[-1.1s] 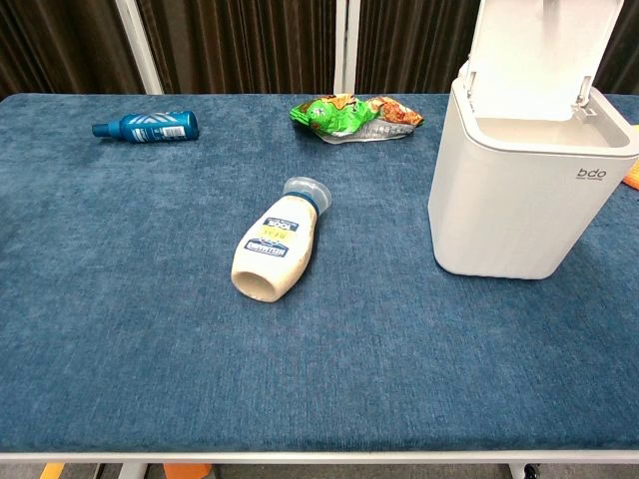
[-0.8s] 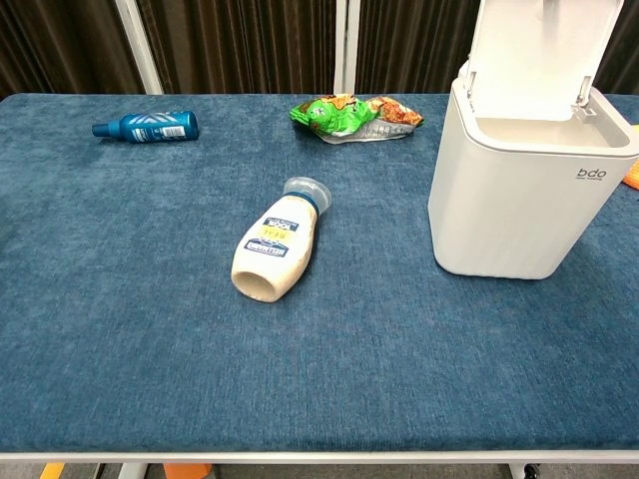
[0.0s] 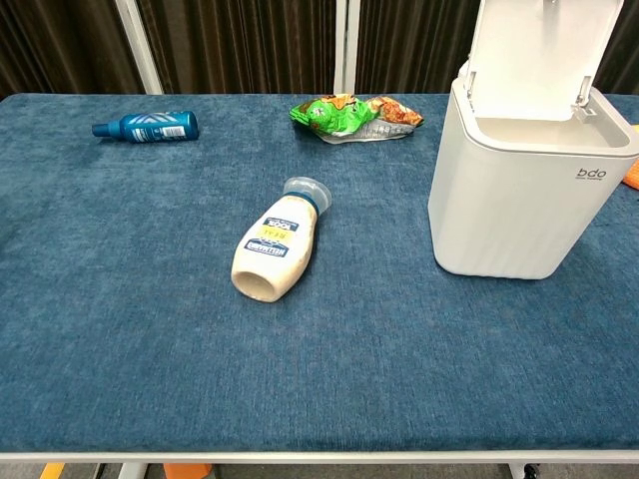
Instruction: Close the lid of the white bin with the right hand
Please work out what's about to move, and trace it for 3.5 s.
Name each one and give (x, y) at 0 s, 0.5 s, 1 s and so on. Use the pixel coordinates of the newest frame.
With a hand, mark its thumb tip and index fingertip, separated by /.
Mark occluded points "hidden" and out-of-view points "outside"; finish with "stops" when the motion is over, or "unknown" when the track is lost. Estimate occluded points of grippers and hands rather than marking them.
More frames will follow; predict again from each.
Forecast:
white bin lid: (541, 51) (541, 51) (542, 50) (545, 50) (551, 62) (552, 103) (544, 114) (546, 113)
right black robot hand: outside outside outside outside outside (636, 93)/(583, 106) (633, 113)/(571, 129) (634, 110)/(570, 125)

